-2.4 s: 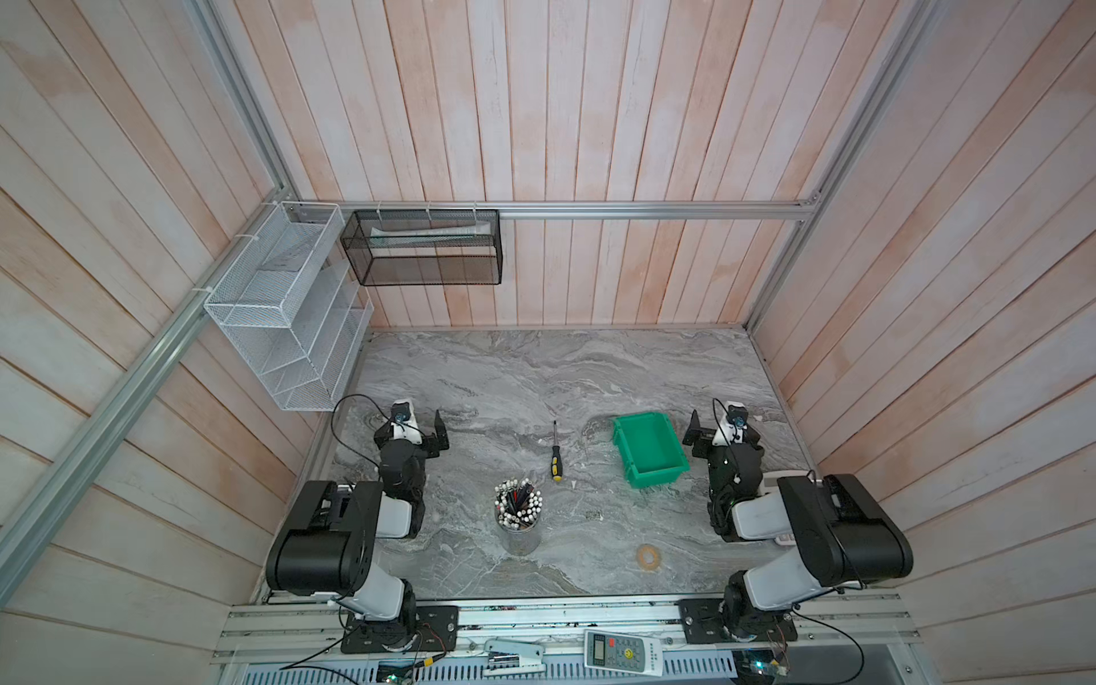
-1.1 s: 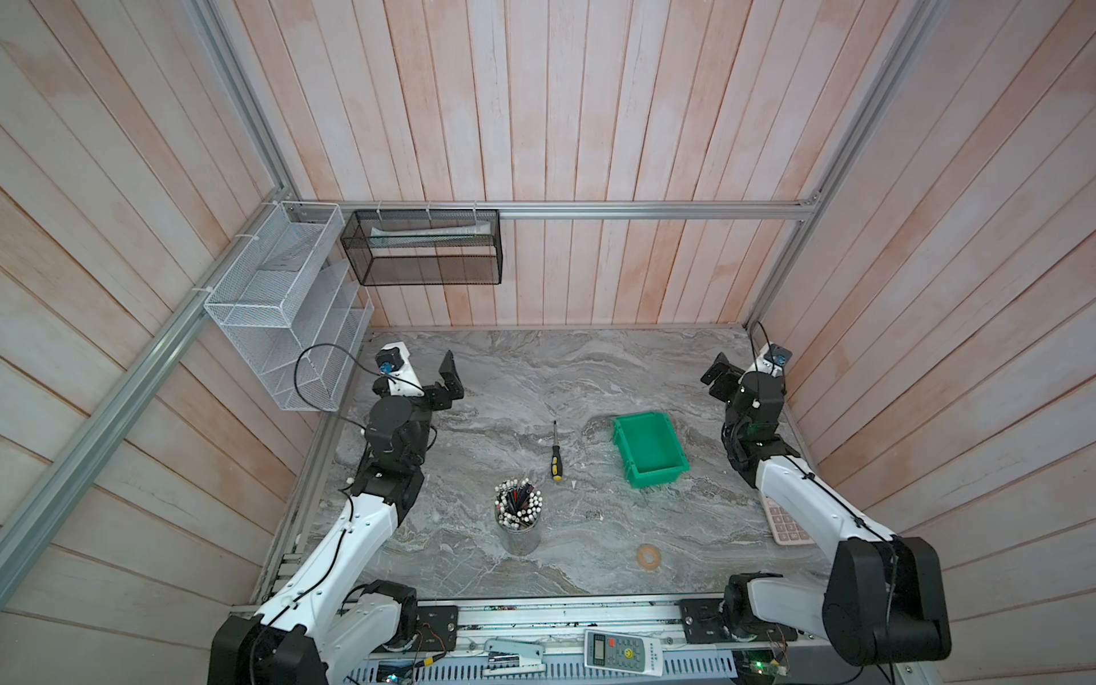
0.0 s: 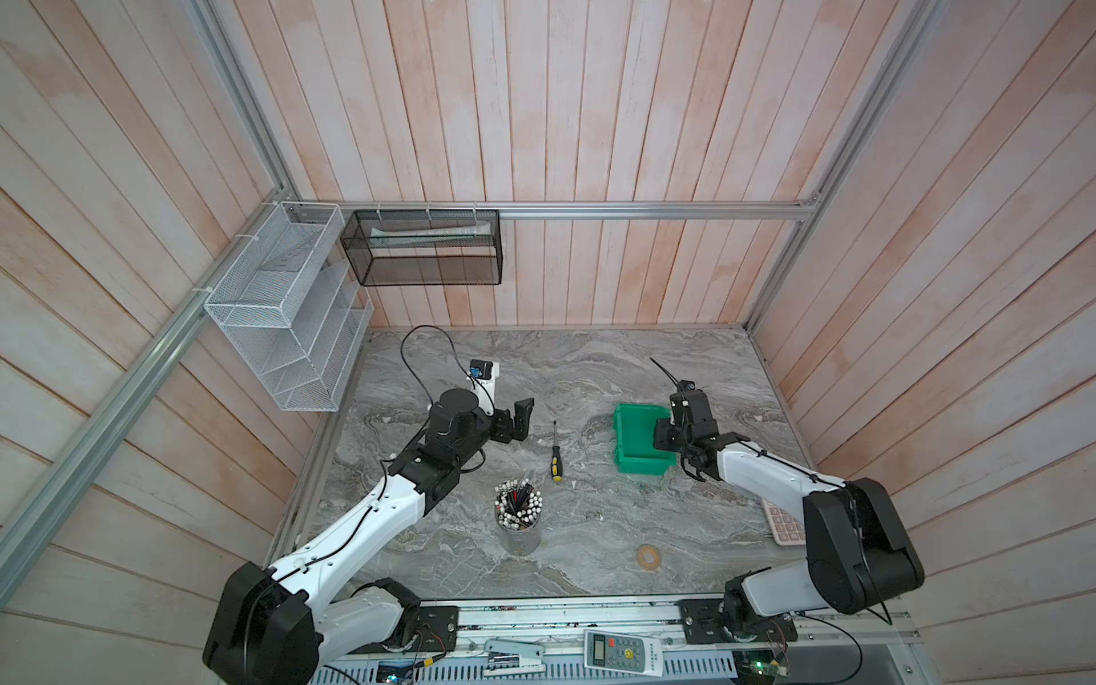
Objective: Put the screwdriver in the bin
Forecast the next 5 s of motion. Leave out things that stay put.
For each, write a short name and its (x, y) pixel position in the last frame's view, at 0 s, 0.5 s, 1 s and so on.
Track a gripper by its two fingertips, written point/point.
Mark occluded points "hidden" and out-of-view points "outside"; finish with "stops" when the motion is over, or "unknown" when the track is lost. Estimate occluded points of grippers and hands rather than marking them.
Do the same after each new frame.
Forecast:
green plastic bin: (644, 438) (614, 412) stops
left gripper: (504, 401)/(533, 399) (501, 404)/(532, 402) (494, 409)/(524, 408) (478, 409)/(502, 413) (478, 414)/(502, 420) (480, 415)/(506, 420) (494, 416)/(520, 420) (502, 415)/(528, 419) (503, 414)/(529, 418) stops
right gripper: (659, 442)/(666, 438) (625, 410)/(633, 405) (598, 414)/(612, 406) (551, 458)/(568, 452) (549, 469)/(563, 464) (558, 463)/(567, 459) (593, 429)/(600, 425) (612, 412)/(619, 407) (610, 418)/(617, 413) stops

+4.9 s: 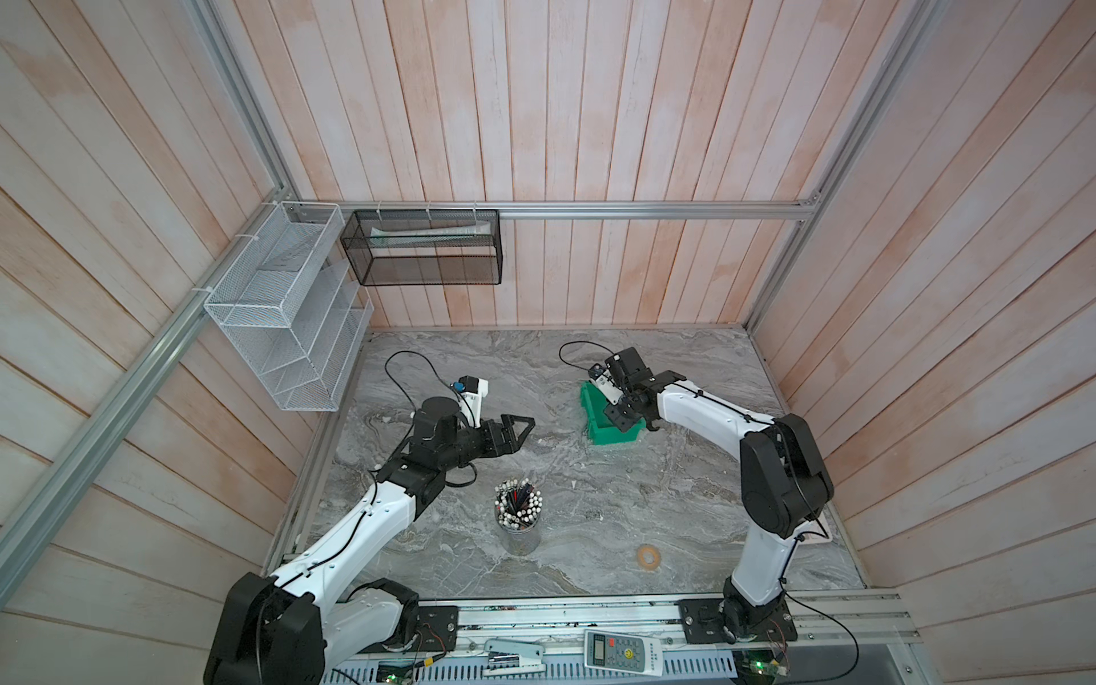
left gripper: (509, 414)/(536, 420) (512, 414)/(539, 420) (514, 414)/(541, 420) (513, 414)/(539, 419) (511, 411)/(539, 415) (503, 399)/(534, 401) (485, 379)/(520, 376) (451, 389)/(490, 384) (414, 406)/(457, 400) (392, 415)/(436, 409) (391, 411)/(434, 408)
right gripper: (611, 425)/(618, 420) (612, 428)/(619, 423) (612, 430)/(619, 425) (610, 430)/(619, 424) (607, 428)/(619, 420) (630, 407)/(651, 403) (693, 365)/(731, 370) (708, 376)/(751, 387) (712, 401)/(756, 416) (712, 419)/(758, 434) (706, 425)/(755, 437)

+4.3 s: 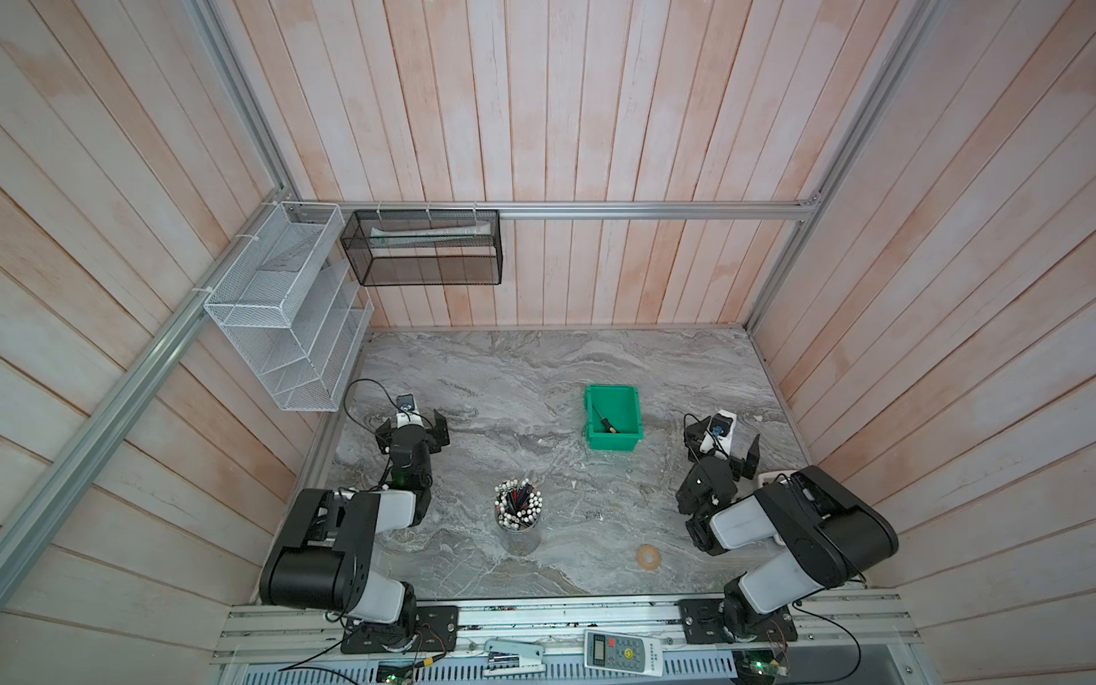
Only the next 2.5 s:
right gripper: (714, 416)/(759, 433) (708, 423)/(756, 436) (708, 425)/(757, 436) (720, 410)/(766, 423) (704, 406)/(748, 411) (702, 408)/(748, 411)

